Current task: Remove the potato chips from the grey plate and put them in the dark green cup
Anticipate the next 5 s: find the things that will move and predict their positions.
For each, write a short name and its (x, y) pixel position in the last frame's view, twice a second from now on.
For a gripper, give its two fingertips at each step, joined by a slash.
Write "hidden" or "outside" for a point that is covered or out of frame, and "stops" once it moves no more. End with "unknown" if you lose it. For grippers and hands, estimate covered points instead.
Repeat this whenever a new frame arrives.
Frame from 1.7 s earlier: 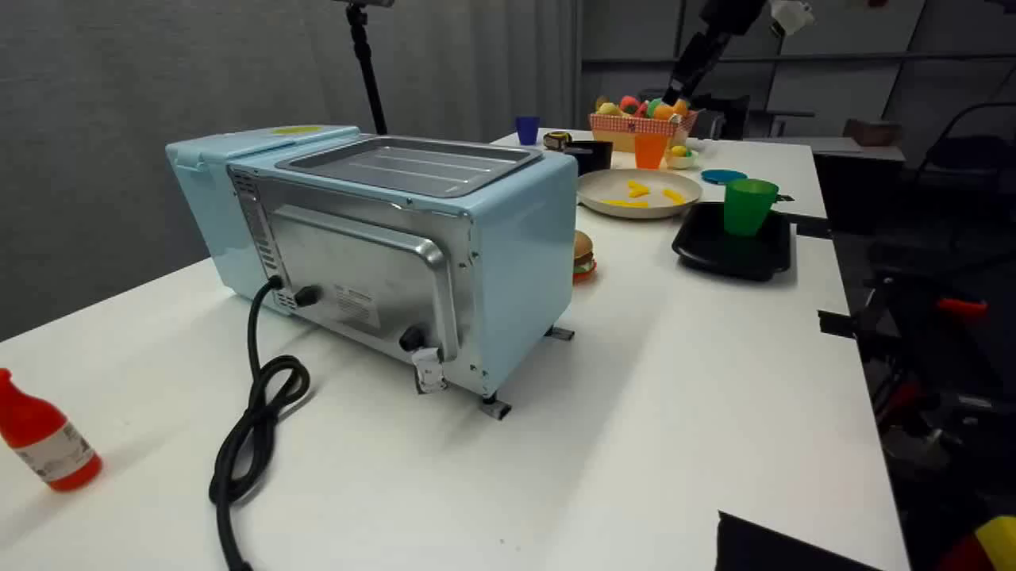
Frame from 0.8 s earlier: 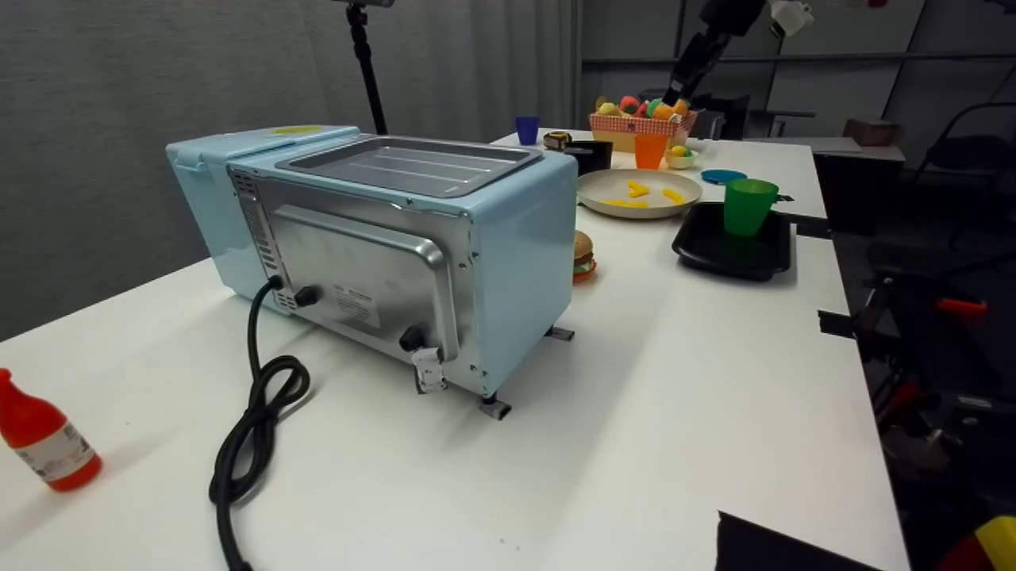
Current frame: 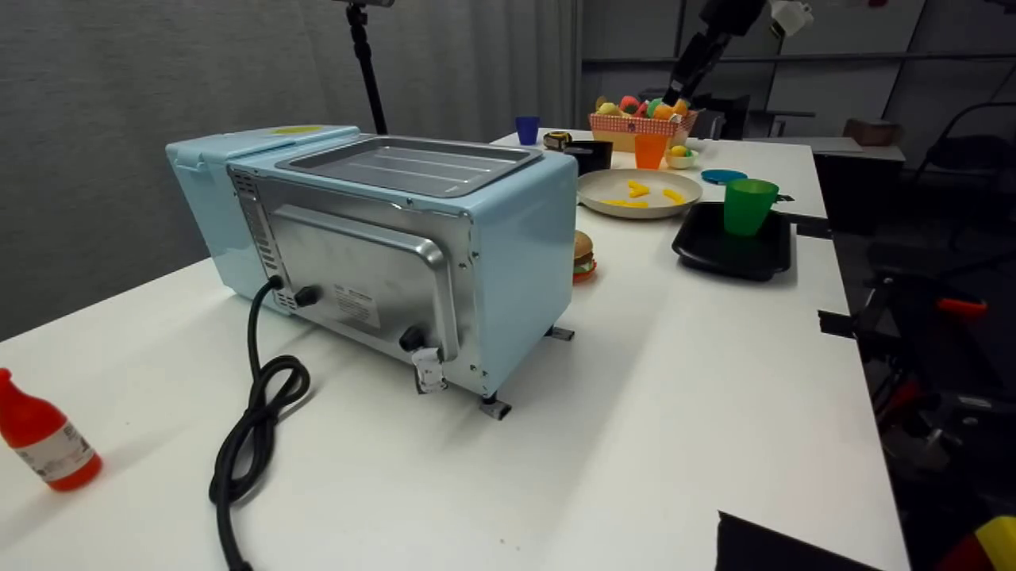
gripper: (683, 96)/(668, 104) (682, 98)/(668, 106) (685, 128)/(670, 140) (650, 141)/(631, 152) (642, 169)/(624, 180) (633, 177)/(626, 186) (630, 177)/(631, 184) (630, 180)/(632, 187) (625, 186)/(637, 193) (617, 196)/(641, 203) (610, 200)/(642, 207)

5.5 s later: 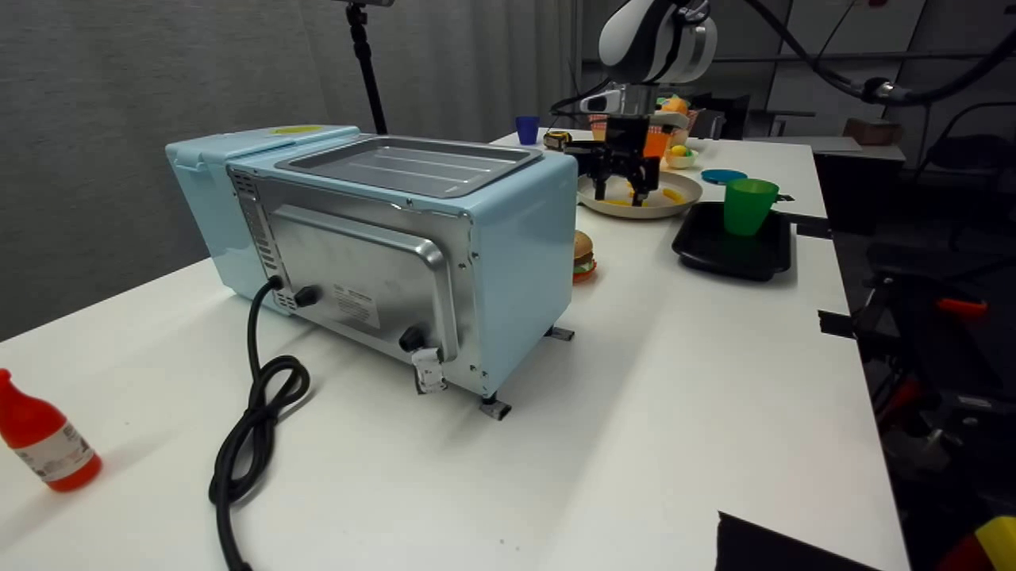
yellow potato chip: (621, 203) (616, 201) (611, 200) (614, 196) (625, 181) (661, 169) (705, 159) (754, 166) hidden hidden hidden
gripper: (601, 201)/(635, 211) (599, 201)/(622, 210) (604, 203)/(611, 206) (609, 199)/(617, 202) (621, 180)/(628, 183) (656, 176)/(664, 177) (701, 163)/(711, 162) (750, 171)/(761, 169) (752, 182)/(763, 179) (725, 176)/(753, 170) (658, 165)/(687, 175)

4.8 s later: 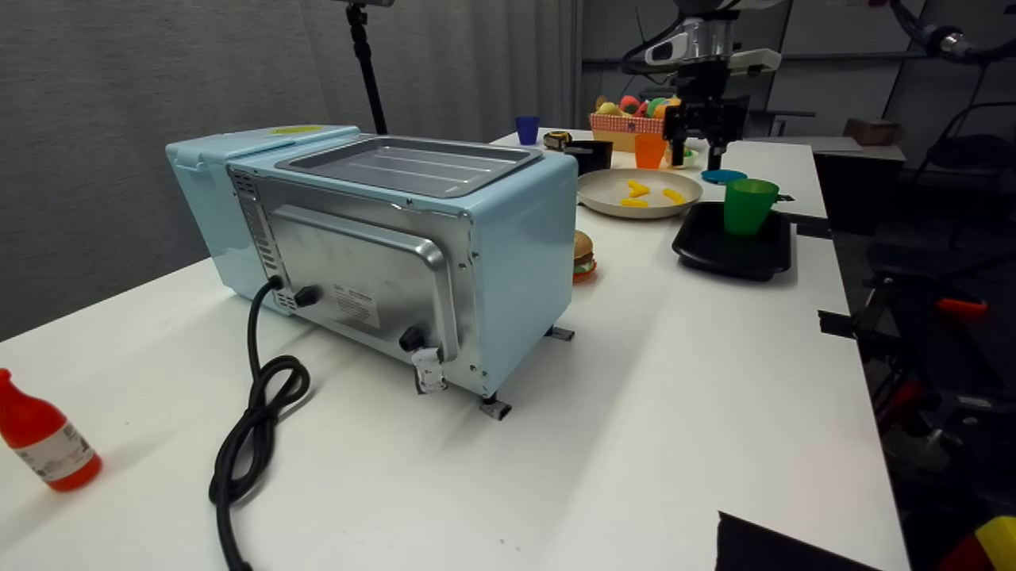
yellow potato chip: (633, 203) (633, 203) (633, 203) (634, 202) (636, 194) (638, 186) (654, 173) (704, 161) (740, 157) (759, 166) hidden
gripper: (680, 165)/(713, 170) (639, 171)/(660, 187) (631, 190)/(640, 210) (627, 195)/(630, 207) (628, 199)/(628, 202) (627, 194)/(628, 197) (645, 175)/(647, 176) (695, 166)/(699, 167) (733, 163)/(738, 162) (754, 172)/(760, 171) (741, 179)/(765, 174)

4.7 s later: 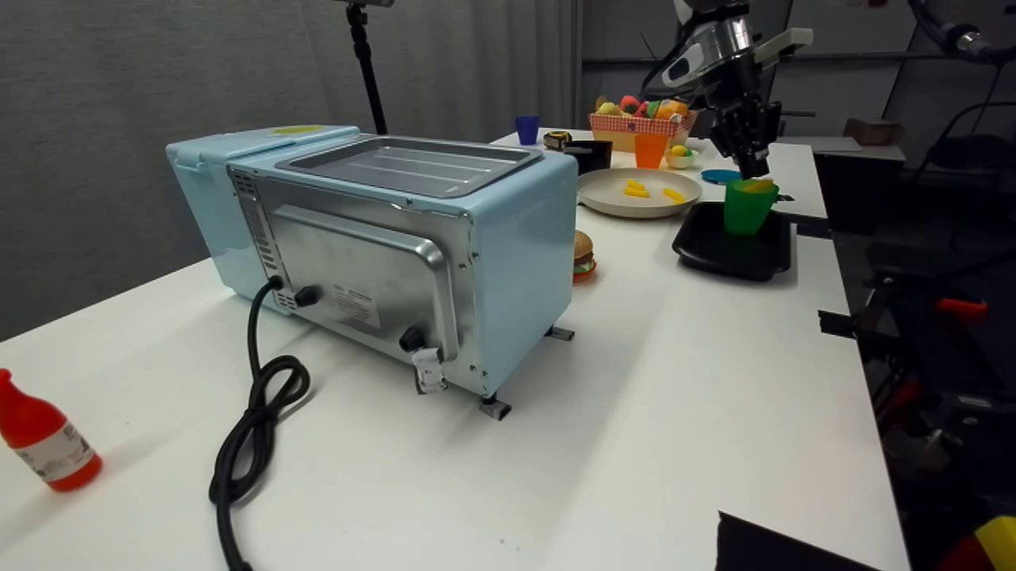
gripper: (750, 177)/(761, 175) (725, 176)/(758, 171) (670, 156)/(693, 164) (649, 169)/(656, 187) (638, 180)/(638, 200) (637, 174)/(631, 195) (648, 172)/(640, 193) (645, 185)/(638, 204) (637, 186)/(630, 205) (629, 189)/(625, 199) (625, 190)/(625, 191)

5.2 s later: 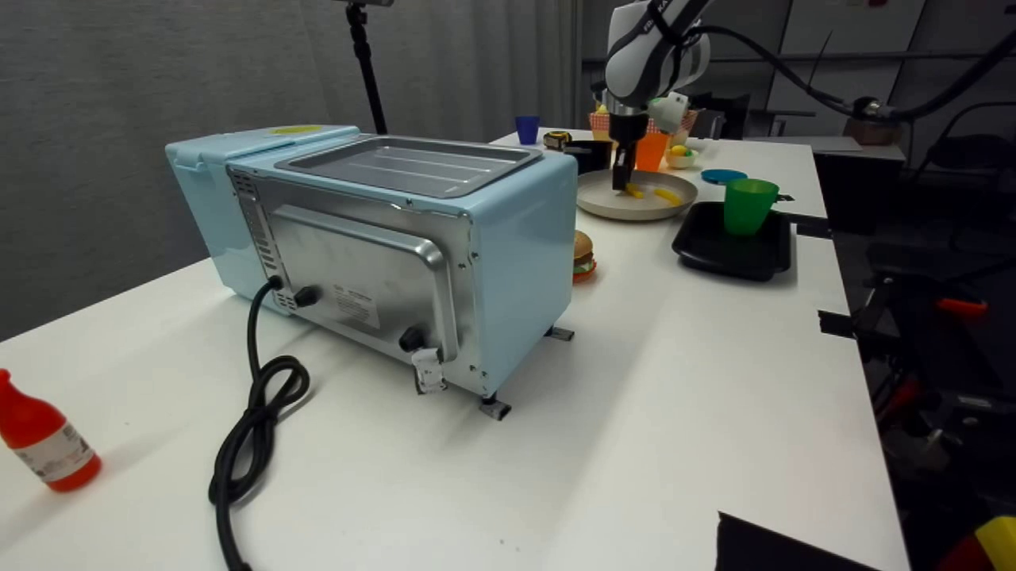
yellow potato chip: (625, 190) (620, 190) (619, 190) (619, 190) (619, 190) (619, 190) (620, 190) (612, 186) (606, 167) (642, 167) (678, 154)
yellow potato chip: (633, 192) (632, 192) (632, 192) (632, 192) (632, 192) (632, 192) (633, 193) (628, 189) (622, 170) (655, 167) (691, 154)
gripper: (624, 190)/(624, 190) (613, 188)/(613, 188) (608, 183)/(608, 183) (617, 180)/(618, 188) (626, 180)/(628, 195) (632, 190)/(634, 199) (634, 192)/(635, 197) (628, 189)/(630, 193) (621, 171)/(625, 174) (657, 170)/(665, 171) (696, 155)/(707, 154)

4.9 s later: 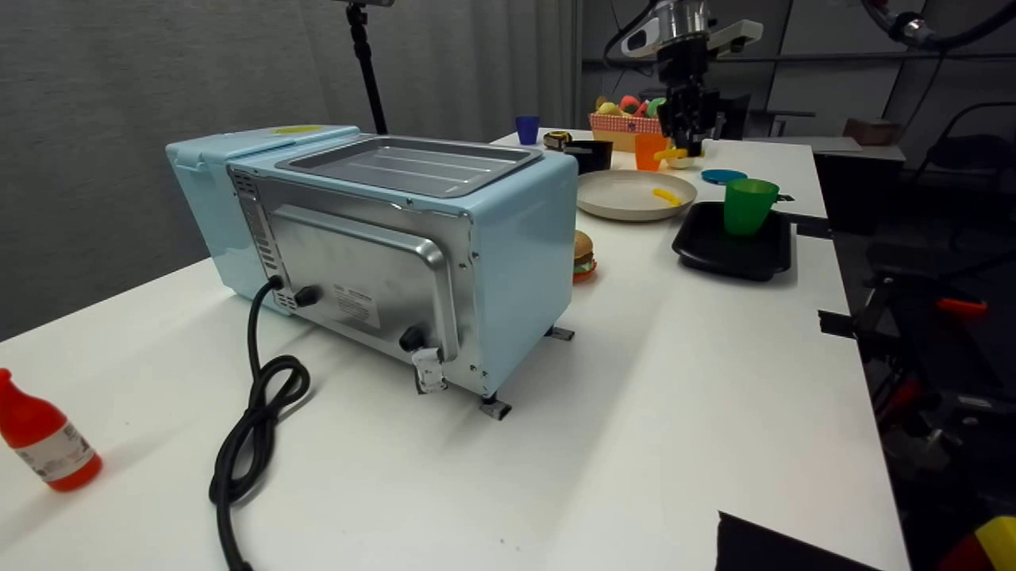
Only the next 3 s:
yellow potato chip: (668, 154) (706, 156) (727, 165) (736, 175) hidden hidden hidden
yellow potato chip: (681, 154) (720, 154) (741, 162) (753, 173) hidden hidden hidden
gripper: (685, 158)/(695, 157) (725, 155)/(738, 152) (749, 170)/(763, 167) (752, 174)/(767, 170) (750, 171)/(778, 165) (737, 164)/(781, 154) (689, 147)/(729, 143)

